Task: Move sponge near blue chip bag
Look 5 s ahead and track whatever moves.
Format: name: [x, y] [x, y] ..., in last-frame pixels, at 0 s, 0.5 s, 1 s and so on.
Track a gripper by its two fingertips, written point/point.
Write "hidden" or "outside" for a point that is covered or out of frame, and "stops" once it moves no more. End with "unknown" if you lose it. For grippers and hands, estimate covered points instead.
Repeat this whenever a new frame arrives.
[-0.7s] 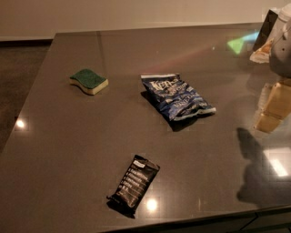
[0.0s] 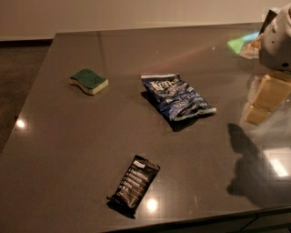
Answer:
robot gripper with yellow fingers: [246, 127]/[241, 55] [212, 119]/[211, 54] [178, 111]/[182, 53] [148, 105]/[156, 54] [123, 102]/[136, 56] [101, 100]/[118, 57] [83, 101]/[104, 60] [80, 104]/[101, 64] [77, 106]/[99, 68] [75, 109]/[97, 71] [76, 107]/[96, 72]

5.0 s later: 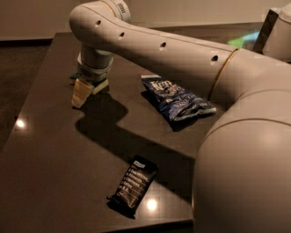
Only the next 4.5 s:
green and yellow sponge: [89, 82] [85, 85] [82, 83] [84, 81] [96, 81] [108, 81] [119, 83] [126, 85] [130, 86] [134, 89]
robot gripper with yellow fingers: [76, 107]/[96, 72] [80, 100]/[92, 79] [80, 95]/[89, 79] [82, 93]/[91, 77] [94, 94]/[102, 77] [105, 94]/[114, 77] [115, 95]/[124, 79] [122, 96]/[133, 81] [126, 98]/[137, 82] [128, 101]/[140, 83]

